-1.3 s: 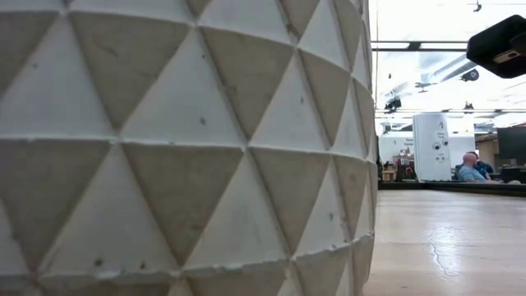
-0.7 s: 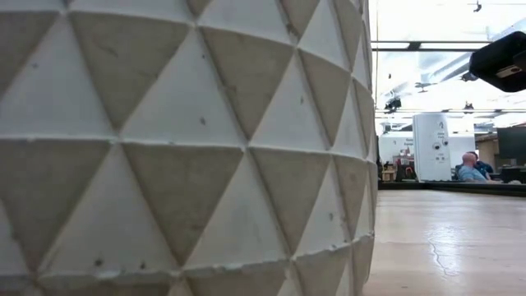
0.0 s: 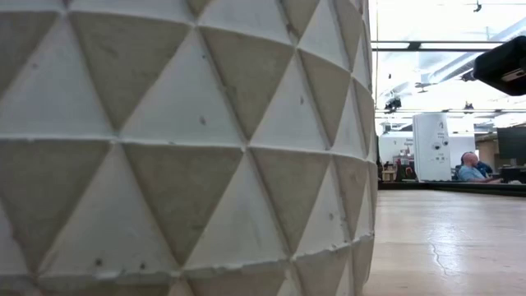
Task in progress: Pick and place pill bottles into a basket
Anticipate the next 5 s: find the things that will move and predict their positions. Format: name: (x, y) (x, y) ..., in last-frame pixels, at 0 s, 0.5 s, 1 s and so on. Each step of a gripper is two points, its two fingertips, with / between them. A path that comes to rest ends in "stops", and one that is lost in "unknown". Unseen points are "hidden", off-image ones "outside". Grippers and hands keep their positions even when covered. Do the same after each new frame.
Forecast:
white pill bottle: hidden hidden hidden (468, 157) (417, 127) hidden hidden hidden hidden hidden hidden
robot's right gripper: outside outside outside (478, 125)/(448, 131) (402, 94)/(384, 100) (349, 82)/(339, 85) (334, 81)/(328, 84) (313, 100)/(307, 103) (308, 128)/(302, 130) (306, 146)/(299, 148) (306, 153)/(299, 155)

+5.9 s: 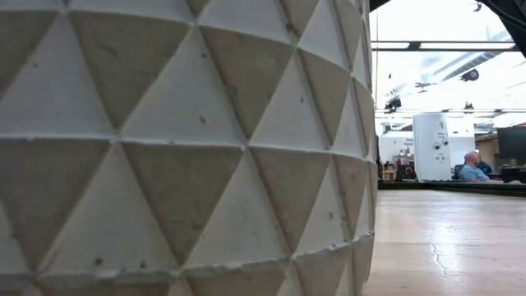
robot's left gripper: (130, 71)/(124, 65) (130, 71)/(124, 65) (130, 71)/(124, 65) (130, 71)/(124, 65) (130, 71)/(124, 64) (130, 71)/(124, 65) (130, 71)/(124, 64) (130, 71)/(124, 65) (134, 58)/(128, 51) (138, 47)/(132, 38) outside
robot's right gripper: (305, 145)/(294, 149) (304, 129)/(293, 135) (308, 93)/(295, 105) (322, 86)/(303, 102) (350, 62)/(328, 78) (389, 18)/(364, 40) outside outside/(392, 1) outside/(404, 13) outside/(426, 2) outside/(428, 5)

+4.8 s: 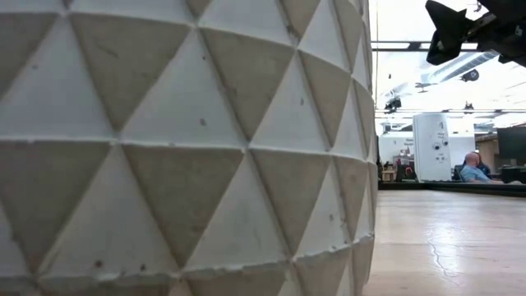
robot's left gripper: (146, 24)/(140, 15) outside outside outside outside outside outside outside outside outside outside
robot's right gripper: outside/(428, 4) outside/(424, 16) (433, 61)/(411, 72) (436, 87)/(413, 92) stops

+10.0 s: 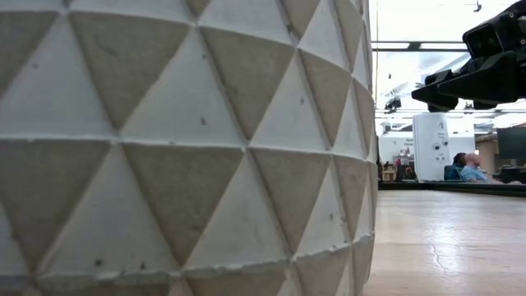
robot's left gripper: outside (104, 41)/(82, 23) (189, 54)/(182, 44) (228, 65)/(227, 59) (252, 81)/(253, 77) (265, 99)/(266, 96) (264, 116)/(264, 114) (261, 130)/(261, 130) (263, 134)/(262, 133) (257, 146)/(257, 147) (259, 147)/(258, 147)

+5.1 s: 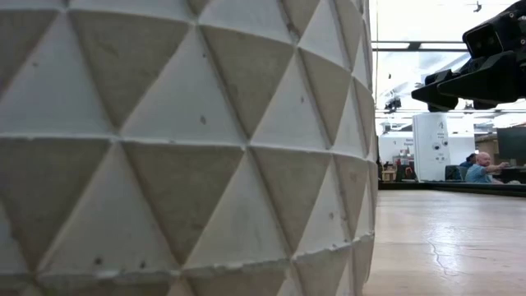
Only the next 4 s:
robot's left gripper: (258, 147)/(258, 147) (257, 148)/(257, 147) (257, 148)/(258, 147) (254, 148)/(255, 147) (259, 143)/(260, 141) (260, 142)/(262, 139) (246, 134)/(247, 130) (239, 86)/(237, 76) (200, 71)/(190, 57)

